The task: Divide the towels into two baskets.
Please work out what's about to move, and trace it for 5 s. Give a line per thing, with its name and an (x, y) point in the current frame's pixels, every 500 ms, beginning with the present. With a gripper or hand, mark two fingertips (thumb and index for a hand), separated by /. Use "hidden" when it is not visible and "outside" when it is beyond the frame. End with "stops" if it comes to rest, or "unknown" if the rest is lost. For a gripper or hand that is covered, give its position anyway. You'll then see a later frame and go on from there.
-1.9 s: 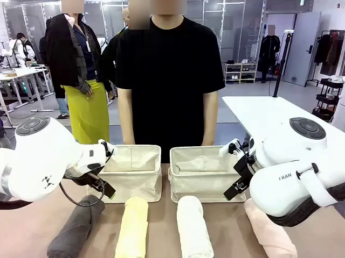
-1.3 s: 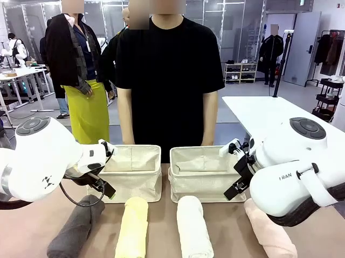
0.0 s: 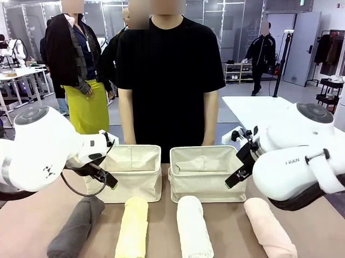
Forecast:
robot's left gripper: (114, 187)/(96, 176) (111, 166)/(94, 160) (63, 136)/(63, 147) (18, 129)/(18, 146) outside outside stops
robot's right gripper: (246, 173)/(228, 184) (244, 161)/(226, 169) (263, 143)/(254, 133) (335, 134)/(334, 112) outside outside outside outside outside outside outside

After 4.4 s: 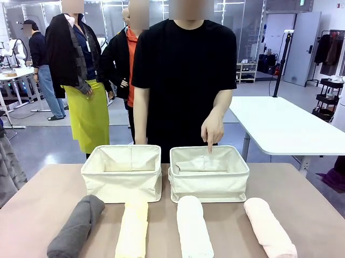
rolled pink towel: (270, 228) (270, 228) (270, 228) (270, 228) (270, 228) (270, 229) (272, 230) (272, 229) (273, 228) (277, 224) (276, 194)
robot's right gripper: outside outside (336, 180)/(316, 161) (294, 187)/(270, 177) (278, 203)/(253, 199) (275, 214)/(249, 213) (272, 221)/(249, 223) (268, 221)/(256, 222) (268, 221)/(257, 221) (269, 218)/(257, 219) (269, 187)/(261, 192)

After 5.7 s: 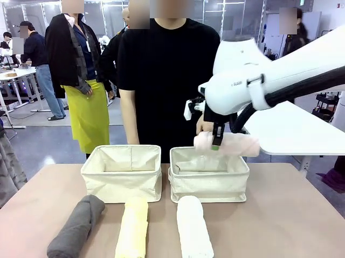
rolled pink towel: (226, 145) (216, 149) (216, 148) (212, 153) (208, 159) (203, 170) stops
robot's right gripper: (218, 140)/(217, 148) (205, 147)/(205, 154) (205, 146)/(206, 153) (199, 153)/(200, 159) (197, 153)/(200, 164) (197, 150)/(200, 164) (197, 150)/(200, 163) (197, 150)/(200, 163) (196, 149)/(198, 162) (199, 141)/(198, 154) (232, 151)/(229, 157)

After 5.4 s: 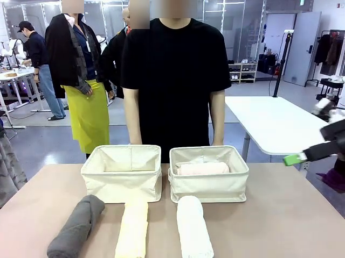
hand on the right: outside outside outside (204, 133)/(209, 142) (204, 134)/(210, 146) (204, 134)/(211, 149) (199, 132)/(206, 147) (198, 134)/(205, 149) (196, 133)/(204, 148) stops
robot's right gripper: (286, 163)/(288, 161) (344, 180)/outside outside outside outside outside (342, 187)/(339, 165) (270, 184)/(246, 166) (232, 195)/(204, 187) (219, 209)/(190, 206) (222, 206)/(194, 202)

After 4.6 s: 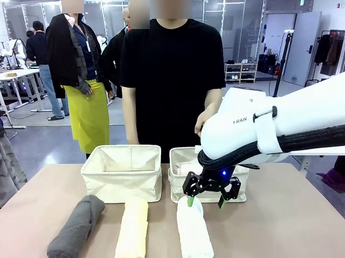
rolled white towel: (194, 229) (194, 229) (194, 229) (194, 229) (195, 230) (194, 230) (195, 217) (197, 195) (201, 184) (206, 172) (215, 149)
robot's right gripper: (219, 209)/(190, 205) (222, 206)/(194, 202) (214, 215)/(185, 212) (209, 223)/(180, 221) (205, 231)/(177, 230) (200, 234)/(181, 234) (197, 227)/(179, 228) (201, 194)/(185, 203) (200, 185)/(189, 198) (208, 167)/(203, 181) (216, 147)/(217, 158)

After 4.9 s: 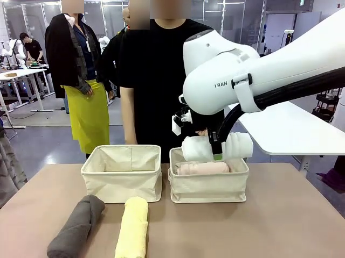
rolled white towel: (217, 147) (209, 156) (207, 163) hidden hidden hidden hidden hidden hidden hidden hidden
robot's right gripper: (216, 147)/(218, 158) (208, 155)/(209, 165) (206, 159)/(208, 173) (206, 156)/(207, 171) (205, 155)/(207, 170) (205, 155)/(207, 170) (205, 154)/(206, 169) (209, 148)/(207, 164) (240, 168)/(236, 180) (306, 177)/(303, 175) outside

